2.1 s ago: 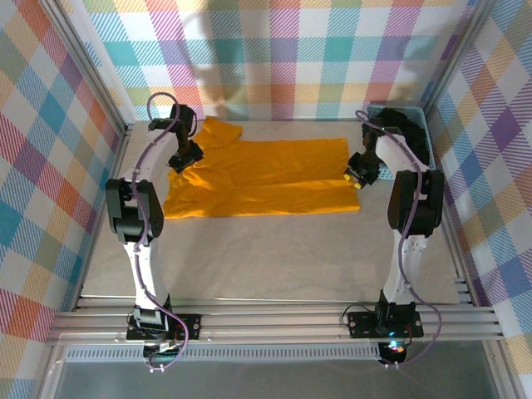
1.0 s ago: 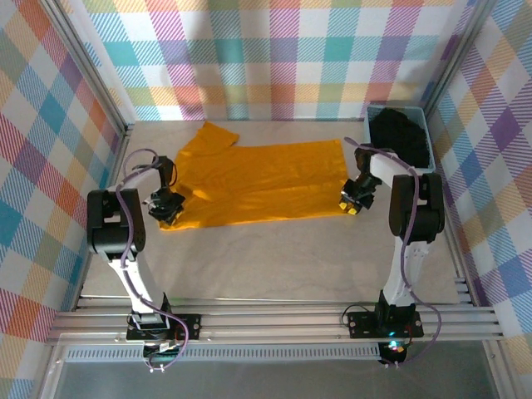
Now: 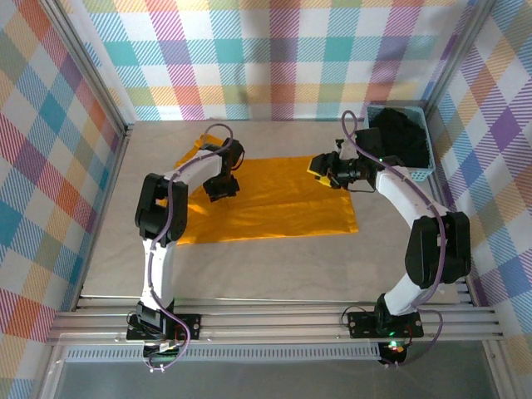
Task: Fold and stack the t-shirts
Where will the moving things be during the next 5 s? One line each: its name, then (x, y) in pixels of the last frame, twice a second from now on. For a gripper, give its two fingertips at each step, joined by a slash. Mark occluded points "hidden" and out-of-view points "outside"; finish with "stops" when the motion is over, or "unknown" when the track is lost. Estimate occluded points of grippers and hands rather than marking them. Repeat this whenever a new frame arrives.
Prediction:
robot's left gripper: (216, 199)/(225, 197) (217, 196)/(223, 195) (220, 195)/(220, 195) (220, 192)/(221, 192) (226, 191)/(227, 190) (234, 193)/(235, 193) (228, 193)/(242, 192) (184, 184)/(195, 177) (201, 190)/(204, 188) (198, 188)/(203, 185) (202, 190)/(206, 187)

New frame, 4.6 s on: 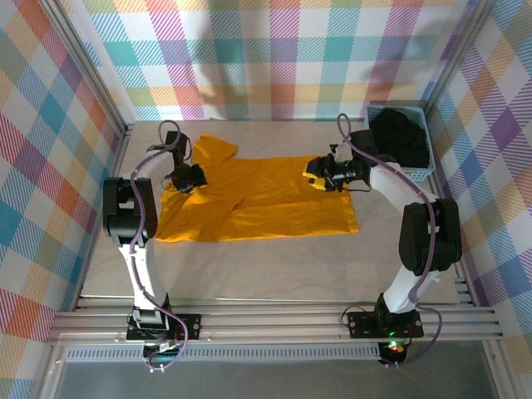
robot's left gripper: (199, 189)/(204, 186) (202, 190)/(208, 188) (200, 201)/(210, 198) (194, 188)/(203, 187) (198, 190)/(200, 190) (197, 187)/(198, 187) (196, 182)/(197, 182) (196, 186)/(199, 186) (197, 190)/(200, 189) (197, 189)/(198, 189) (196, 184)/(197, 184)

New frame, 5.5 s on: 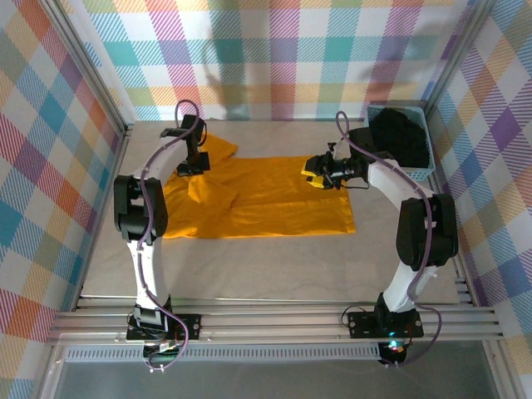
orange t-shirt: (250, 194) (250, 194) (250, 194) (246, 200) (240, 218) (236, 221) stops
robot's left gripper: (197, 173)/(197, 173) (201, 175)/(205, 175) (160, 219)/(167, 212) (157, 237)/(161, 232) (148, 254)/(151, 248) (159, 181)/(167, 172) (192, 150)/(200, 143) (192, 156)/(197, 148) (194, 159)/(197, 150) (196, 160)/(196, 160) (188, 156)/(193, 146)
robot's right gripper: (302, 172)/(308, 179) (302, 172)/(308, 179) (315, 199)/(321, 206) (325, 218)/(333, 223) (320, 248)/(330, 251) (318, 186)/(329, 191) (319, 158)/(328, 163) stops

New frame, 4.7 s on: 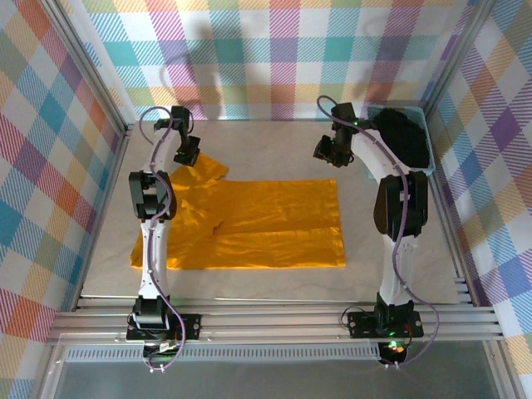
orange t-shirt: (235, 221) (235, 221) (235, 221) (235, 221) (235, 221) (235, 221) (235, 222) (237, 225) (238, 231) (238, 238) (238, 238)
robot's left gripper: (194, 160)/(194, 159) (186, 154)/(194, 143) (185, 156)/(195, 149) (189, 156)/(194, 154) (190, 156)/(190, 156) (188, 148)/(188, 148) (190, 152)/(190, 152) (174, 171)/(174, 171) (151, 214)/(151, 214) (148, 228)/(148, 228) (153, 240)/(153, 240)
robot's right gripper: (318, 157)/(328, 161) (318, 157)/(328, 161) (317, 164)/(327, 168) (317, 164)/(327, 168) (323, 165)/(333, 169) (329, 179)/(338, 182) (334, 181)/(334, 181) (334, 174)/(334, 175) (338, 193)/(338, 193) (338, 211)/(339, 211) (338, 215)/(339, 215)

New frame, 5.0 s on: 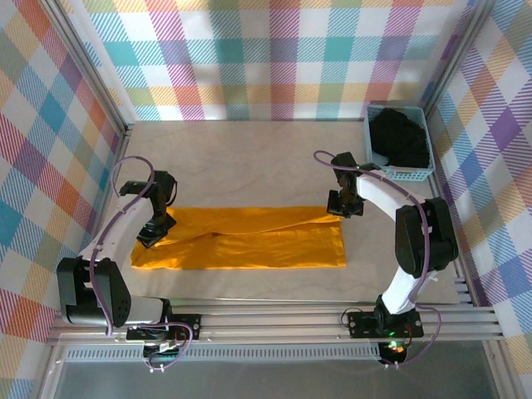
orange t-shirt: (238, 238) (238, 238) (238, 238) (238, 238) (238, 238) (247, 234) (278, 219) stops
robot's left gripper: (153, 240)/(153, 240) (155, 245)/(155, 245) (157, 247)/(157, 247) (161, 248)/(161, 248) (161, 223)/(170, 214) (181, 221)/(185, 217) (206, 207)/(217, 199) (229, 211)/(241, 203) (239, 218)/(251, 212) (258, 229)/(270, 224) (205, 226)/(217, 218)
robot's right gripper: (338, 214)/(339, 215) (337, 217)/(344, 219) (330, 214)/(333, 215) (326, 219)/(329, 220) (316, 214)/(319, 215) (315, 216)/(318, 217) (334, 191)/(341, 194) (316, 187)/(325, 190) (316, 188)/(324, 190) (315, 189)/(324, 191) (291, 192)/(299, 195)

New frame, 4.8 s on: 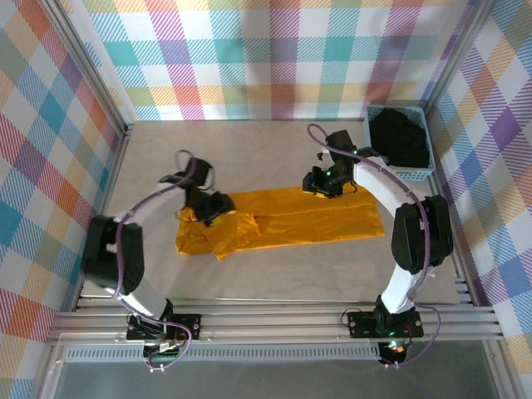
orange t-shirt: (278, 219) (278, 219) (278, 219) (278, 219) (278, 219) (277, 216) (274, 210) (272, 205) (271, 203) stops
robot's left gripper: (222, 221)/(234, 213) (201, 239)/(212, 229) (206, 235)/(212, 229) (206, 214)/(206, 213) (188, 225)/(200, 218) (220, 238)/(227, 232) (240, 165)/(246, 157) (253, 148)/(258, 140) (245, 145)/(253, 135) (229, 263)/(244, 255) (236, 277)/(250, 271)
robot's right gripper: (304, 190)/(313, 193) (287, 192)/(295, 194) (287, 192)/(295, 194) (287, 192)/(295, 194) (313, 188)/(320, 191) (341, 200)/(347, 201) (320, 240)/(328, 241) (276, 246)/(283, 249) (277, 226)/(289, 231) (300, 261)/(312, 264) (294, 270)/(305, 272)

